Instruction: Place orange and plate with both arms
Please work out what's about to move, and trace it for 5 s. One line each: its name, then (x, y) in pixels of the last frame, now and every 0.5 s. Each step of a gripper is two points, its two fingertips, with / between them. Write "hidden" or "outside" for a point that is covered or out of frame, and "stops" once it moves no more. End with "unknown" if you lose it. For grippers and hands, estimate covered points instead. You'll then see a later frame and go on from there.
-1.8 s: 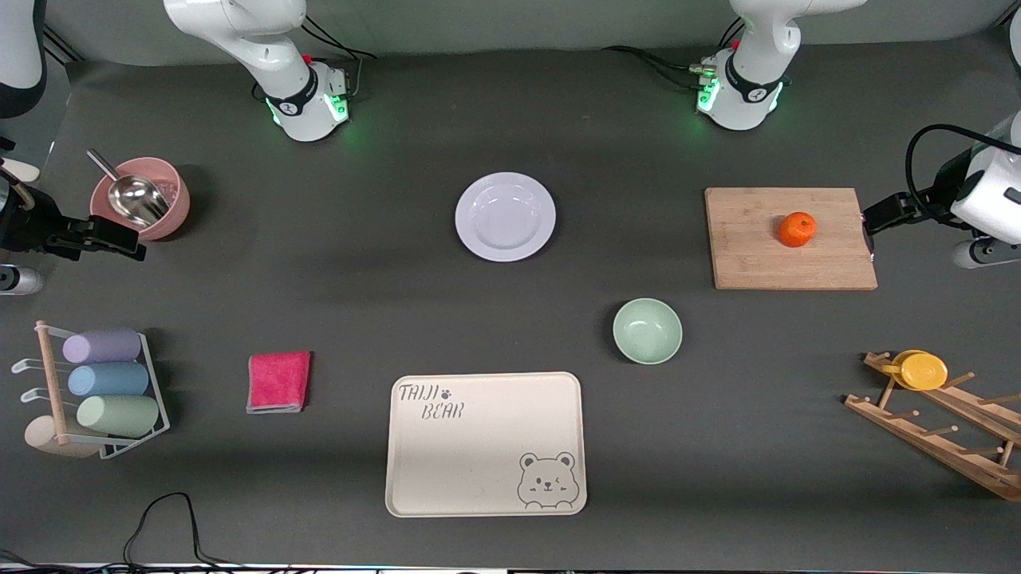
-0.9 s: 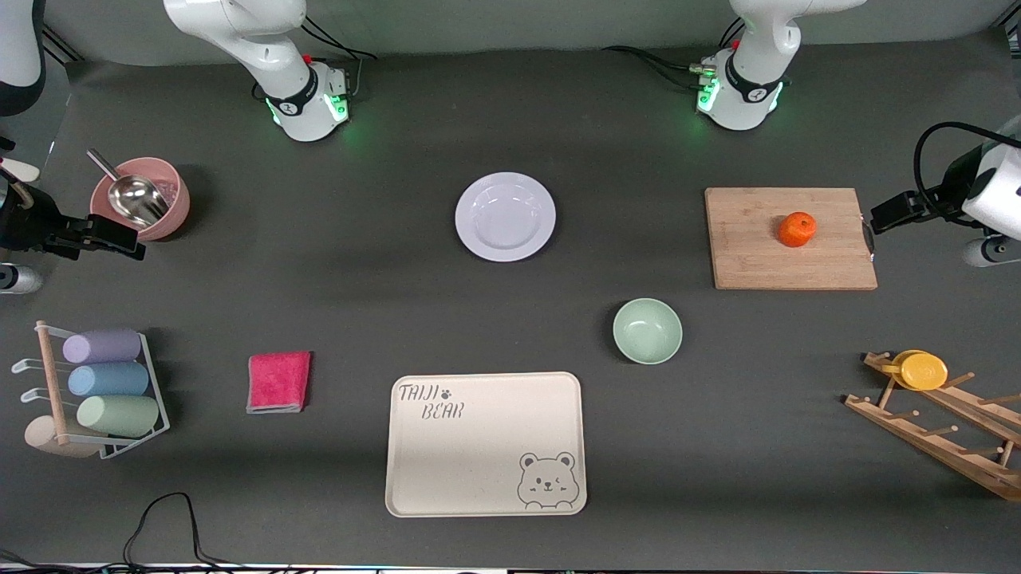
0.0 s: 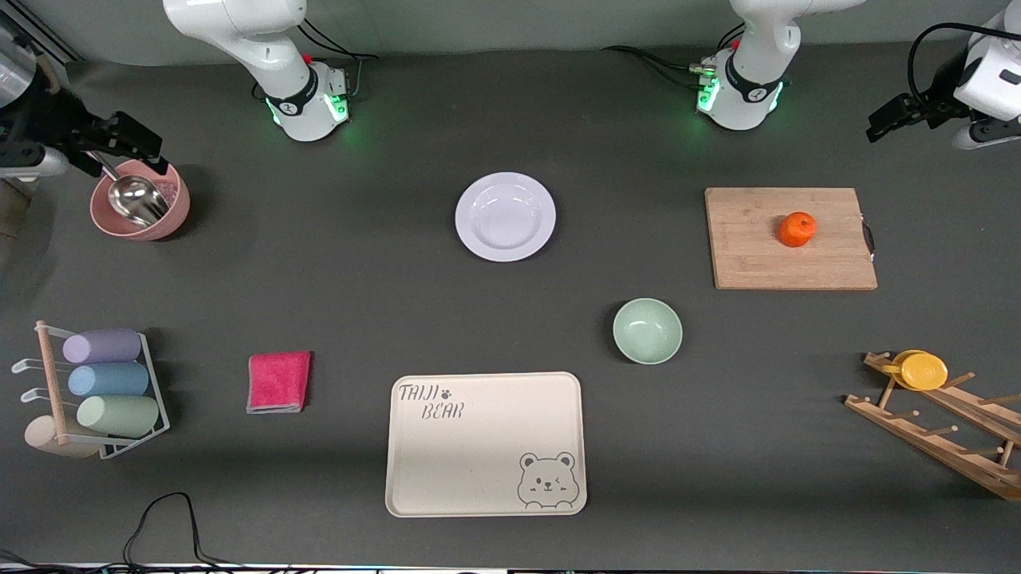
orange: (796, 230) (796, 230) (796, 230) (796, 230) (796, 230) (800, 231) (802, 231) (857, 223) (886, 216) (739, 239) (605, 245)
robot's left gripper: (872, 138)/(929, 125) (835, 174)/(882, 165) (806, 210)/(849, 203) (792, 226)/(832, 219) (790, 230)/(830, 224) (786, 234)/(820, 229) (788, 235)/(817, 231) (836, 231)/(871, 226) (885, 212)/(930, 209) (715, 244)/(758, 235) (563, 270)/(599, 259)
robot's right gripper: (104, 172)/(164, 171) (151, 164)/(203, 158) (245, 176)/(279, 165) (323, 198)/(345, 185) (366, 215)/(377, 198) (387, 227)/(394, 208) (396, 223)/(401, 205) stops

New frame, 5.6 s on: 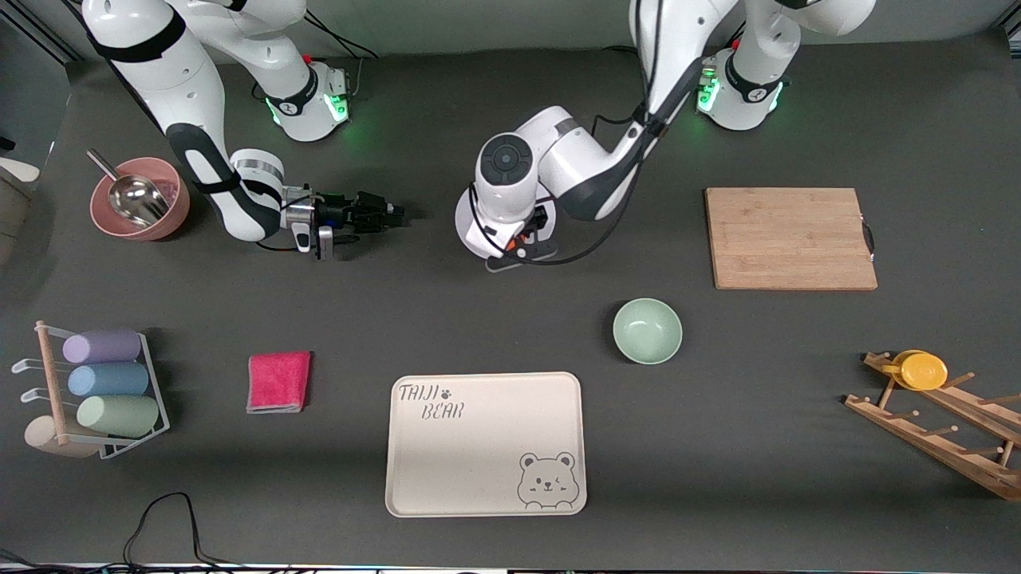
orange: (512, 234) (506, 222) (504, 216) (504, 215) (504, 215) (504, 215) (505, 215) (505, 219) (503, 230) (502, 256) (506, 353)
pale lavender plate: (506, 217) (506, 217) (506, 217) (506, 217) (506, 217) (506, 217) (506, 216) (506, 219) (503, 230) (502, 256) (506, 353)
robot's left gripper: (493, 243)/(524, 234) (487, 231)/(516, 223) (489, 221)/(517, 213) (483, 222)/(520, 209) (505, 243)/(545, 228) (655, 285)/(704, 267) (797, 282)/(853, 268) (882, 225)/(944, 210) (886, 218)/(952, 204) (869, 232)/(934, 219) (857, 235)/(922, 224)
robot's right gripper: (402, 221)/(404, 211) (402, 222)/(405, 213) (402, 222)/(405, 213) (406, 225)/(409, 216) (418, 226)/(421, 217) (442, 227)/(445, 218) (463, 229)/(466, 220) (468, 225)/(468, 225) (464, 236)/(464, 235) (456, 259)/(456, 258) (463, 362)/(463, 362)

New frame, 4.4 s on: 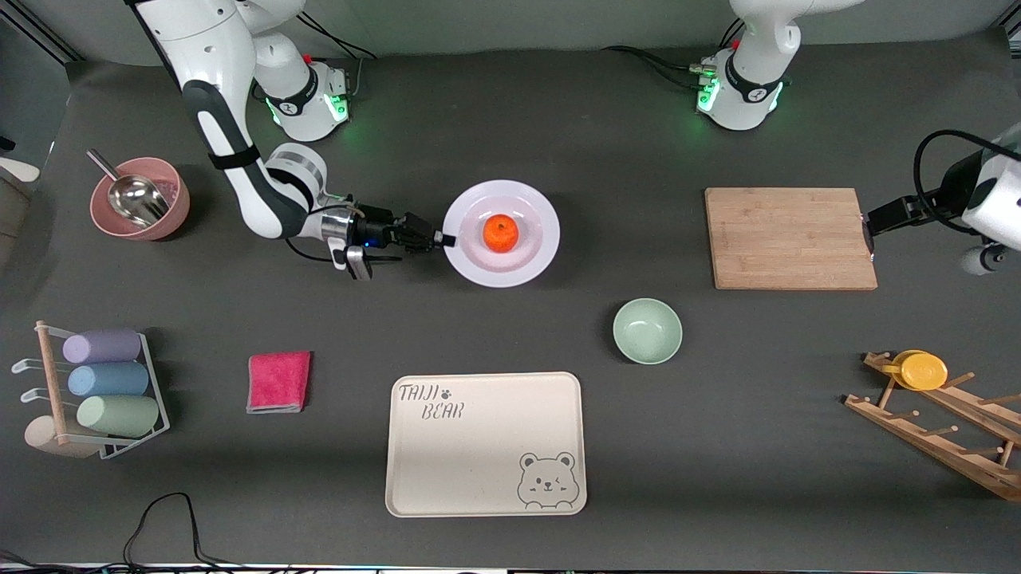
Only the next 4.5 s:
orange: (501, 233) (505, 330) (503, 383) (496, 397) (489, 412) (485, 419) stops
pale lavender plate: (501, 233) (505, 330) (503, 383) (496, 397) (489, 412) (485, 419) stops
robot's left gripper: (873, 229)/(938, 216) (858, 235)/(922, 223) (859, 236)/(924, 224) (865, 237)/(929, 224) (869, 238)/(934, 225) (868, 241)/(931, 228) (867, 243)/(931, 229) (879, 225)/(945, 212) (869, 207)/(930, 194) (874, 206)/(937, 193)
robot's right gripper: (456, 244)/(456, 244) (465, 338)/(466, 337) (450, 417)/(450, 416) (447, 425)/(447, 425) (441, 426)/(442, 425) (427, 426)/(434, 424) (374, 417)/(390, 414) (275, 364)/(306, 354) (157, 285)/(206, 273) (113, 260)/(169, 250)

